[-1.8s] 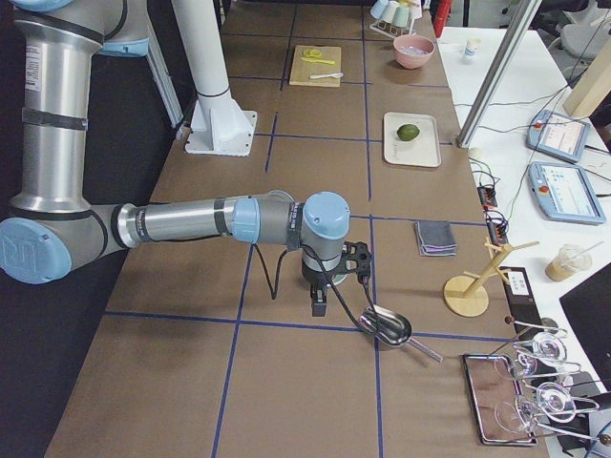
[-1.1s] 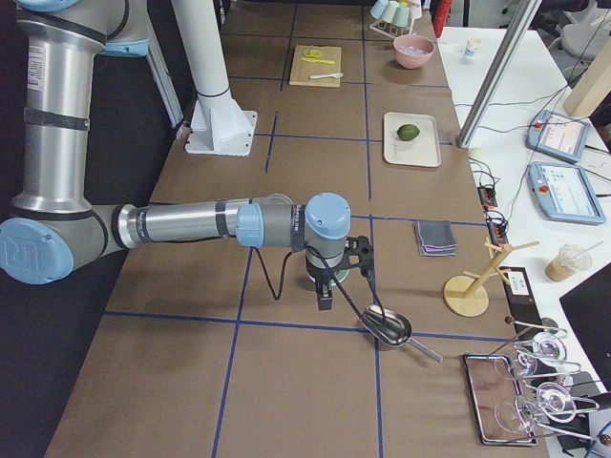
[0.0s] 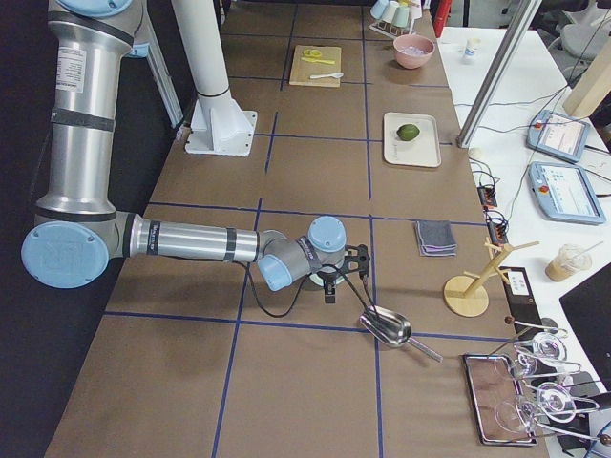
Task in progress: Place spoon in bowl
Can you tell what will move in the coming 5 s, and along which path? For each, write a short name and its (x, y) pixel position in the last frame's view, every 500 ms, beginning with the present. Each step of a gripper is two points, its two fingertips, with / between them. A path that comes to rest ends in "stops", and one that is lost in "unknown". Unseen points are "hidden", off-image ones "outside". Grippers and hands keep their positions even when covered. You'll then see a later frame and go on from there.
light green bowl: (327, 271) (327, 271) (327, 269) (334, 237) (342, 196) (350, 155) (339, 138) (331, 127) stops
robot's right gripper: (330, 268)/(331, 297) (325, 270)/(327, 298) (327, 277)/(328, 288) (331, 265)/(331, 267) (347, 210)/(347, 211) (343, 163)/(343, 164) (326, 136)/(325, 137) (324, 136)/(323, 137) (329, 131)/(325, 140) (356, 129)/(349, 147) (376, 174)/(378, 196)

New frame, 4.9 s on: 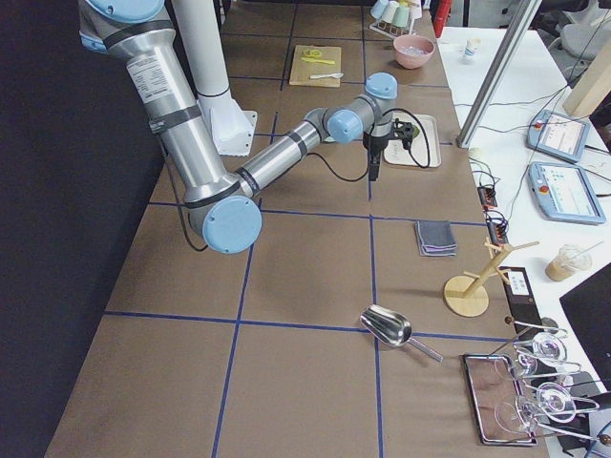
white spoon: (327, 75) (327, 75) (327, 75) (327, 75) (327, 75) (327, 75) (327, 75) (327, 75) (327, 78) (326, 84) (326, 90)
robot's left gripper: outside outside outside (341, 15)/(340, 23) (328, 40)/(328, 50) (325, 62)/(326, 72) (328, 70)/(329, 81) (327, 72)/(328, 81) (327, 78)/(327, 79) (327, 77)/(328, 79) (327, 87)/(327, 89)
robot's right gripper: (372, 159)/(372, 180) (371, 224)/(378, 249) (330, 271)/(338, 301) (321, 268)/(326, 300) stops

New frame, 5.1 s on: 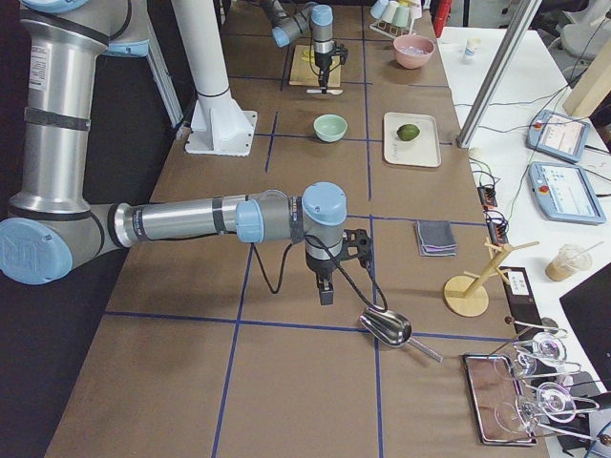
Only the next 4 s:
white spoon: (326, 92) (324, 104) (322, 116) (321, 125) stops
robot's left gripper: (326, 93)/(325, 95) (322, 108)/(321, 110) (325, 119)/(324, 121) (329, 113)/(325, 121) (339, 88)/(334, 97) (348, 52)/(342, 62) (353, 10)/(347, 18) outside outside

